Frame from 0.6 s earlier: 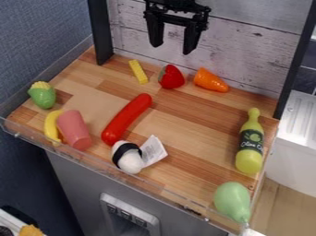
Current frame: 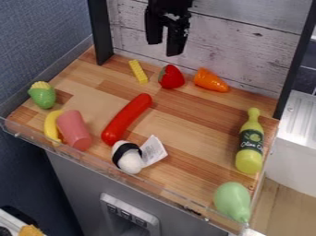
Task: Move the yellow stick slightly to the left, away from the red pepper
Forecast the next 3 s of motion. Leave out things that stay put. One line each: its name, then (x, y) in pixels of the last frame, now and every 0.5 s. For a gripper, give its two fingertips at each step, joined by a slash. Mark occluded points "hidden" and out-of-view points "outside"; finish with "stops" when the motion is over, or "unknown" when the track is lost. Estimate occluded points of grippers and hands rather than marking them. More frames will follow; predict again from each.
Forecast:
yellow stick: (138, 71) (138, 71) (138, 71) (138, 71) (140, 71) (138, 70) (131, 73)
black robot gripper: (155, 43)/(173, 55) (151, 50)/(163, 63) (147, 57)/(153, 71) (144, 64)/(146, 79) (147, 73)/(148, 87) (146, 78)/(146, 86) (150, 75)/(150, 85)

